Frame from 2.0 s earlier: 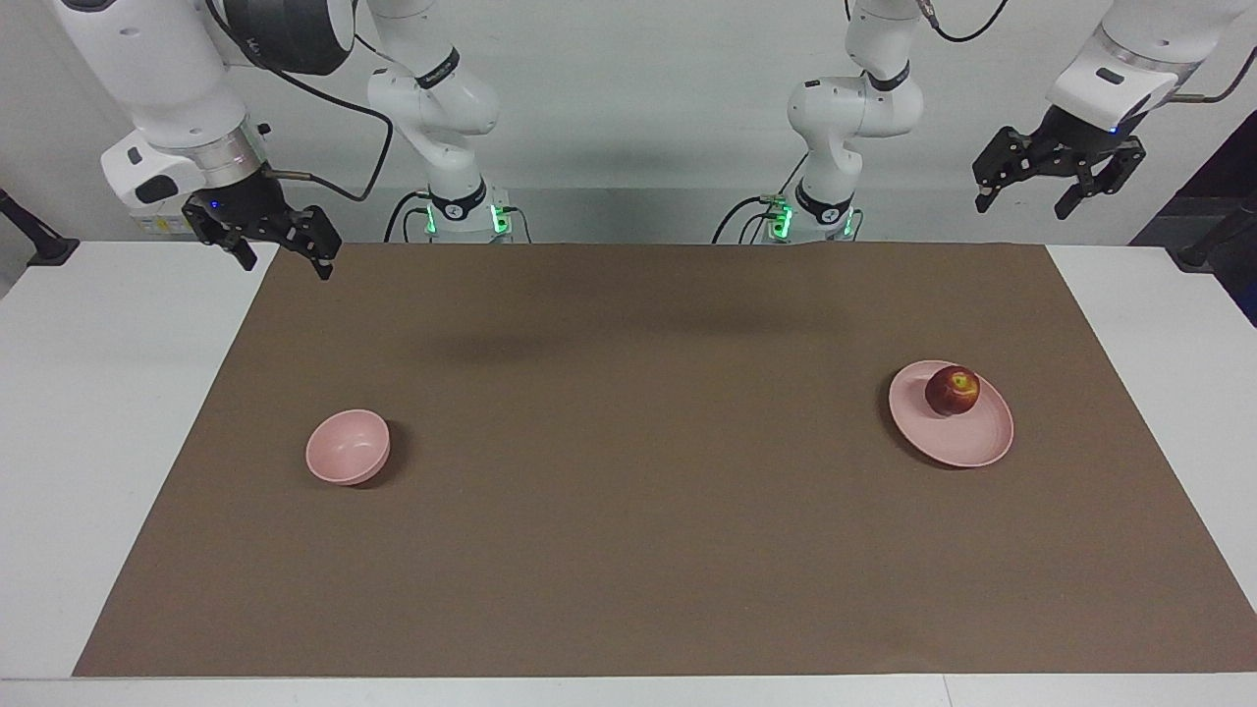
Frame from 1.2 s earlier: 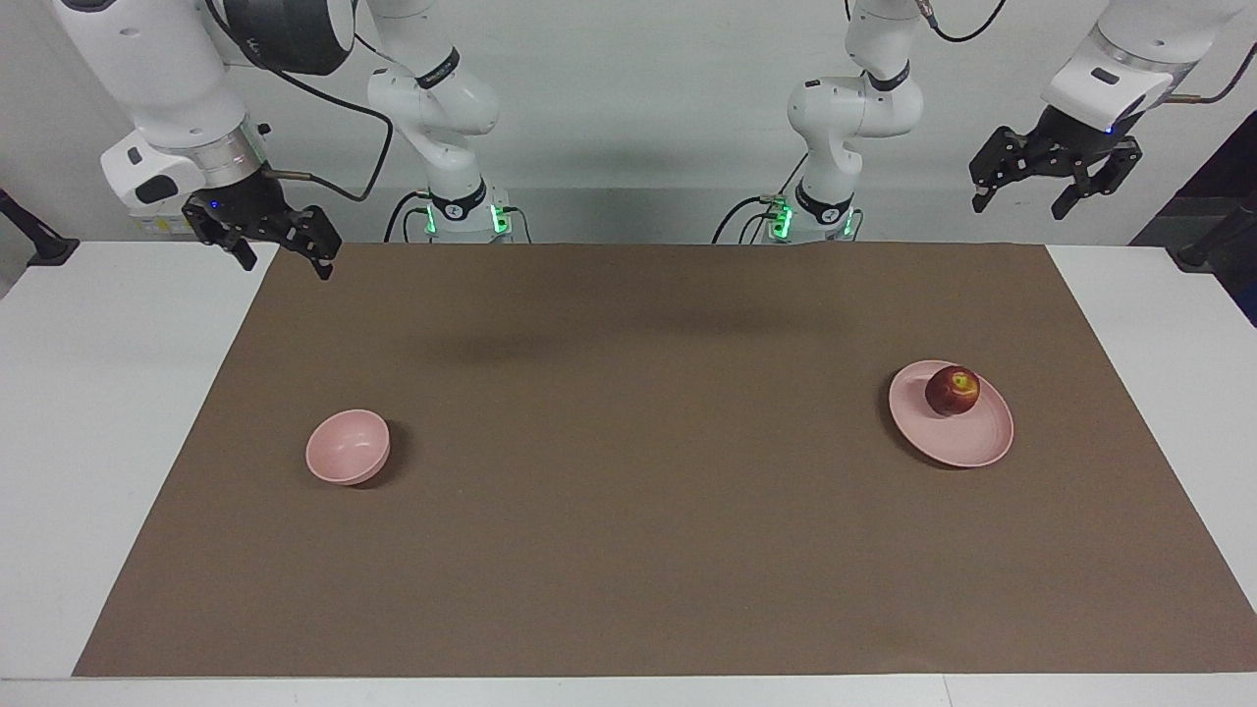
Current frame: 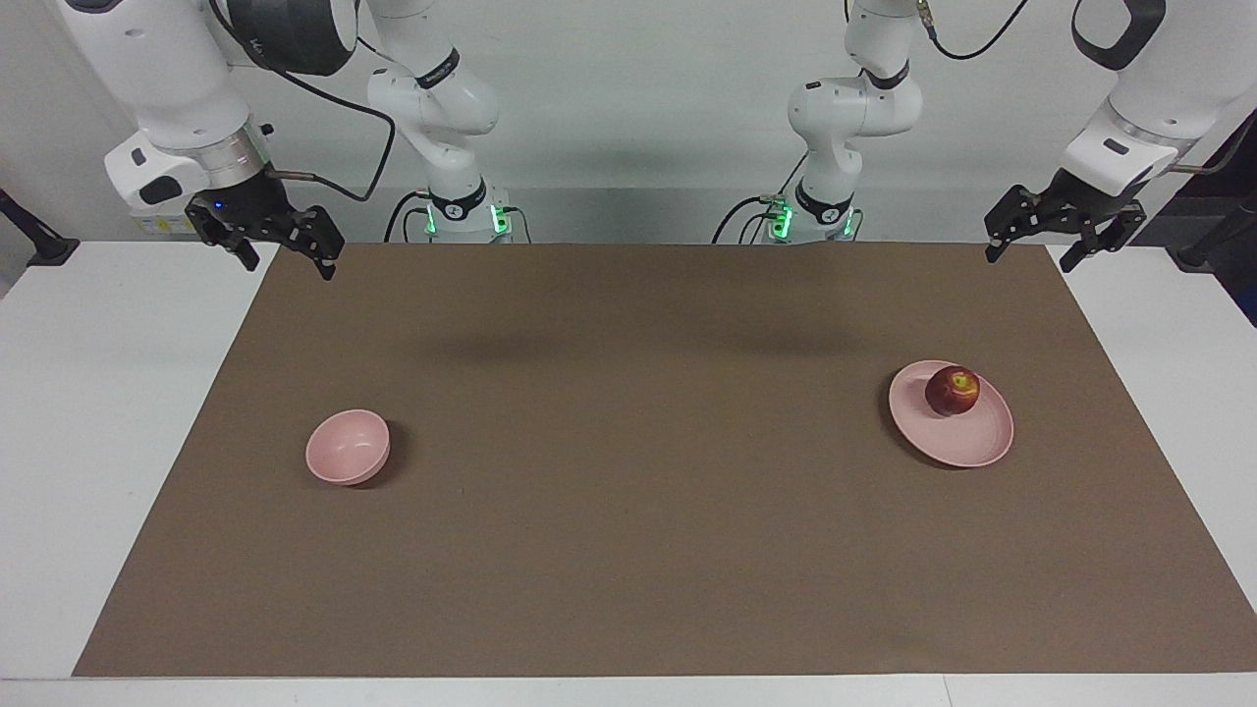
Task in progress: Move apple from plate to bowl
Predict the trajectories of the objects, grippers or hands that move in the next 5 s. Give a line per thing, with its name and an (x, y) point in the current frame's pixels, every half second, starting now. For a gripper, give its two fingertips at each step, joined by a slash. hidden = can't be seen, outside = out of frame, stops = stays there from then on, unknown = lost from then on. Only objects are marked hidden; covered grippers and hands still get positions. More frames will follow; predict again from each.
red apple: (953, 391) (953, 391) (953, 391) (953, 391) (953, 391) (953, 391) (955, 393) (952, 391) (913, 375) (854, 368) (755, 342)
robot's left gripper: (994, 259)/(1063, 267) (979, 304)/(1043, 310) (964, 344)/(1024, 349) (948, 376)/(1005, 380) (934, 390)/(988, 394) (934, 393)/(978, 396) (937, 395)/(982, 400) (935, 388)/(982, 395) (896, 370)/(941, 382) (838, 362)/(878, 379) (742, 334)/(775, 354)
robot's right gripper: (257, 265)/(327, 273) (262, 260)/(332, 268) (271, 253)/(340, 259) (272, 253)/(340, 259) (270, 253)/(339, 259) (270, 253)/(338, 259) (271, 255)/(339, 261) (272, 255)/(340, 262) (293, 253)/(357, 261) (361, 257)/(410, 272) (429, 285)/(462, 312)

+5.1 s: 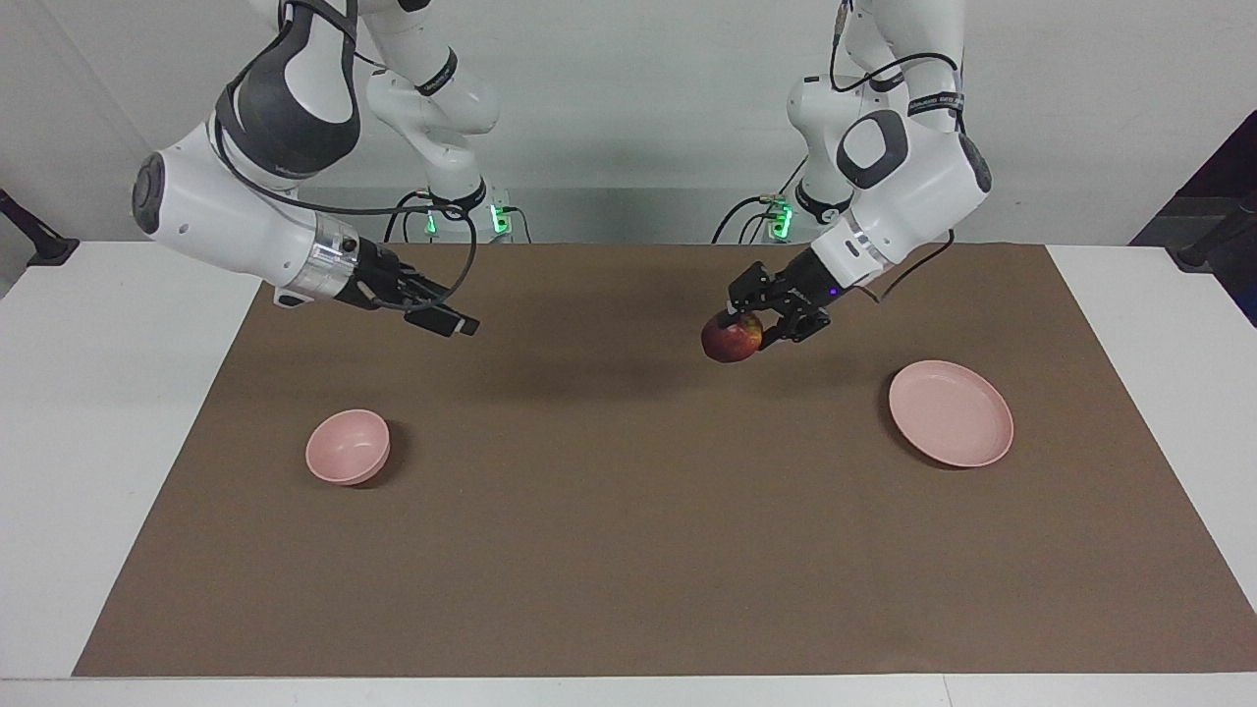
red apple: (731, 336) (679, 322) (661, 324) (650, 324) stops
robot's left gripper: (721, 326)/(755, 347) (669, 311)/(703, 332) (641, 314)/(675, 335) (638, 314)/(672, 334) (638, 315)/(672, 334) (638, 315)/(672, 334) (639, 315)/(672, 335) (640, 317)/(674, 337) (640, 316)/(675, 337) (639, 308)/(683, 335) (687, 307)/(737, 332)
robot's right gripper: (447, 296)/(475, 326) (488, 319)/(505, 359) (539, 340)/(547, 385) (574, 346)/(584, 391) (613, 333)/(623, 376) (625, 314)/(632, 357) (643, 307)/(648, 350) (649, 315)/(652, 349) stops

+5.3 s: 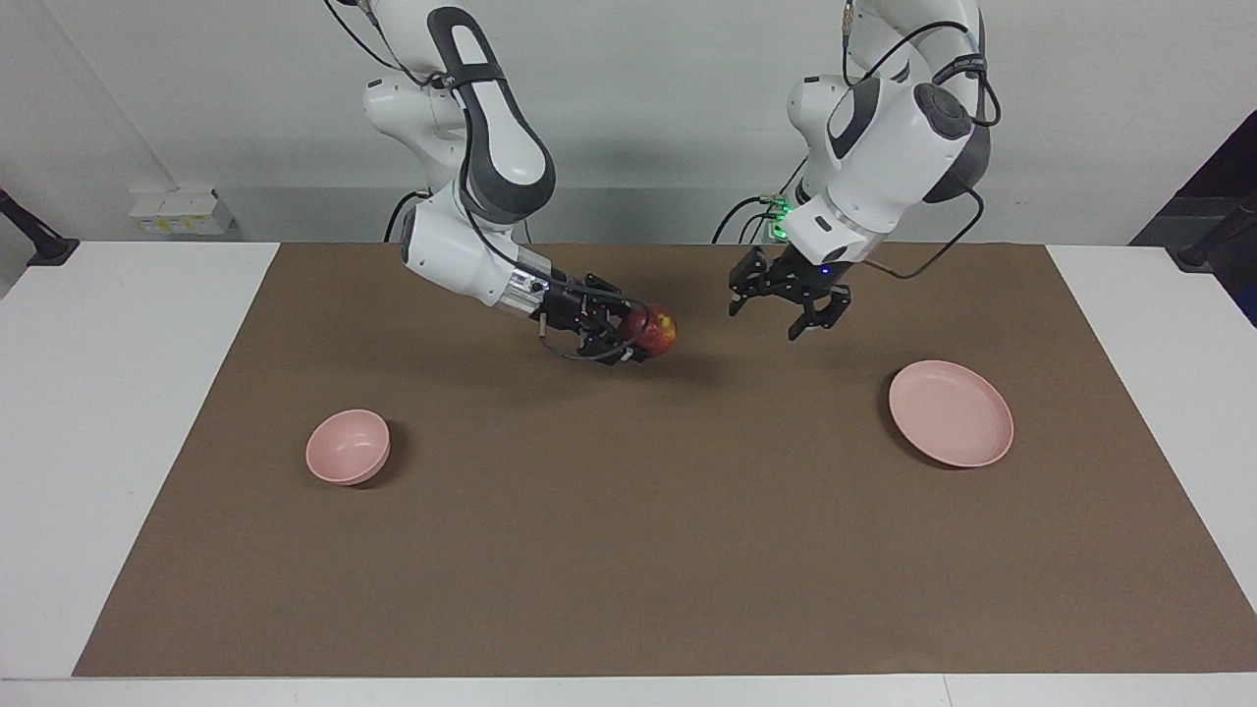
red apple: (648, 332) (605, 349) (547, 351) (474, 375) (372, 401) (343, 427) (345, 442) (347, 449) stops
robot's left gripper: (736, 314)/(791, 336) (818, 316)/(881, 331) (899, 290)/(969, 305) (986, 239)/(1064, 256) (992, 242)/(1071, 258) (988, 250)/(1063, 260) (992, 246)/(1065, 248) stops
robot's right gripper: (642, 322)/(645, 355) (599, 343)/(605, 373) (531, 345)/(548, 371) (461, 369)/(493, 387) (347, 402)/(391, 413) (313, 429)/(358, 439) (320, 436)/(365, 445) (287, 416)/(347, 424) (272, 348)/(335, 357) (283, 289)/(349, 299) (272, 290)/(337, 298)

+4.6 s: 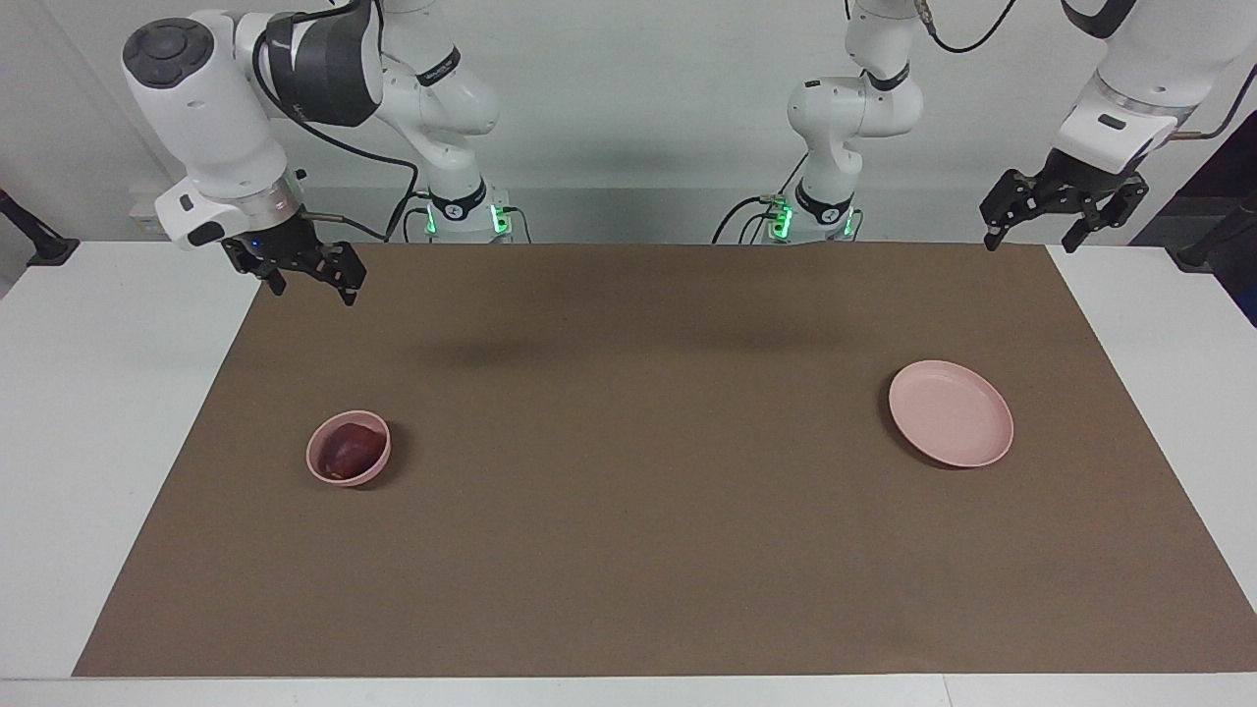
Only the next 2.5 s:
robot's right gripper: (283, 290)/(349, 299) (272, 290)/(337, 298) (284, 272)/(351, 278) (281, 268)/(347, 274) (266, 266)/(331, 274) unknown

